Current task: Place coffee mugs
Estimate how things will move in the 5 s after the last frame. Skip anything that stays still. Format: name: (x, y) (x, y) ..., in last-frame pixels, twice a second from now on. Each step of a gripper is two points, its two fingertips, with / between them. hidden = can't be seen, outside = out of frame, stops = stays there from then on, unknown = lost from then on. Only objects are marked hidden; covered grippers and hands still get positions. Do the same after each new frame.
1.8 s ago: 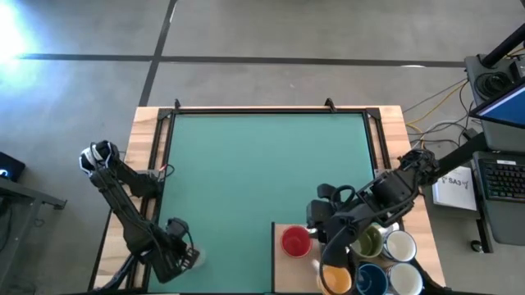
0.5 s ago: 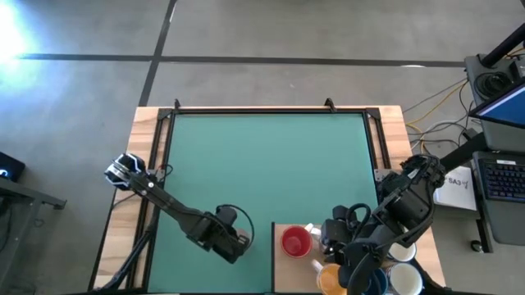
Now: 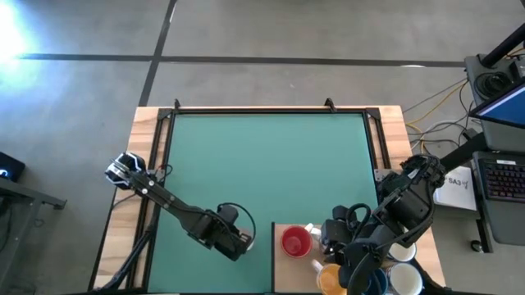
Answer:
white patterned mug: (242, 240) (241, 239) (240, 240) (243, 244) (246, 248) (263, 259) (277, 266) (267, 259) (245, 243) (244, 238) hidden
robot's left gripper: (231, 234)/(234, 235) (232, 233)/(233, 234) (232, 235)/(232, 235) (229, 233)/(230, 233) (232, 233)/(232, 233) (254, 247)/(255, 247) (264, 254)/(265, 254) (251, 249)/(251, 249) (233, 231)/(233, 231) (239, 234)/(239, 234) (238, 231)/(238, 231)
robot's right gripper: (326, 261)/(326, 255) (329, 263)/(328, 258) (338, 271)/(336, 265) (334, 220)/(333, 214) (334, 164)/(335, 160) (336, 161)/(336, 157) (319, 159)/(320, 156) (315, 146)/(317, 143) (316, 153)/(317, 151) (319, 149)/(320, 147) (319, 149)/(320, 147)

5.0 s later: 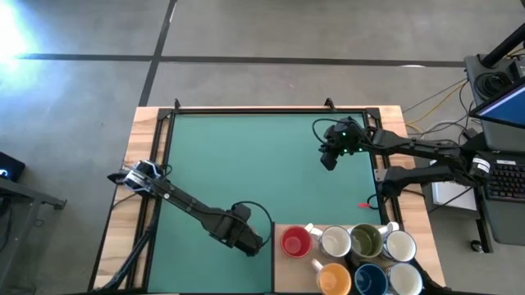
white patterned mug: hidden hidden (245, 238) (245, 238) (245, 238) (245, 238) (245, 238) (246, 236) (245, 233) (242, 238) (237, 249)
robot's left gripper: (238, 231)/(238, 231) (237, 230)/(241, 233) (225, 228)/(227, 235) (231, 233)/(232, 240) (227, 233)/(226, 240) (230, 230)/(229, 236) (232, 229)/(232, 240) (232, 233)/(232, 236) (232, 235)/(232, 238) (227, 236)/(227, 239) (220, 247)/(220, 250)

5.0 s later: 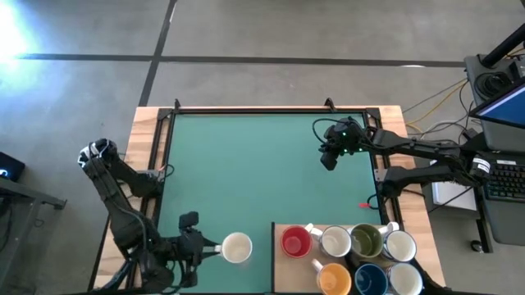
white patterned mug: (237, 249) (247, 266) (254, 275) (272, 278) (282, 277) (291, 276) (292, 276) (293, 275) stops
robot's left gripper: (220, 247)/(220, 250) (230, 261)/(230, 265) (235, 271)/(235, 275) (254, 271)/(254, 275) (269, 269)/(269, 273) (274, 270)/(273, 274) (276, 269)/(275, 273) (277, 267)/(276, 271) (280, 266)/(279, 271) stops

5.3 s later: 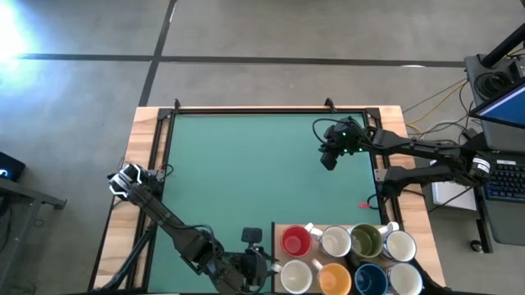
robot's left gripper: (280, 262)/(280, 270) (271, 258)/(270, 267) (245, 242)/(245, 251) (227, 200)/(227, 208) (206, 142)/(209, 148) (207, 137)/(209, 142) (208, 141)/(210, 144) (208, 141)/(210, 145) (206, 140)/(208, 144) (201, 139)/(202, 144) (200, 142)/(202, 147)

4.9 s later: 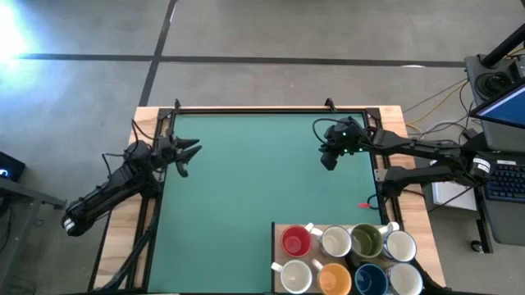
robot's right gripper: (319, 149)/(320, 147) (319, 149)/(320, 147) (319, 149)/(320, 147) (319, 149)/(320, 147) (319, 149)/(320, 147) (319, 149)/(320, 147) (314, 133)/(315, 130) (328, 133)/(330, 130) (338, 136)/(340, 133) stops

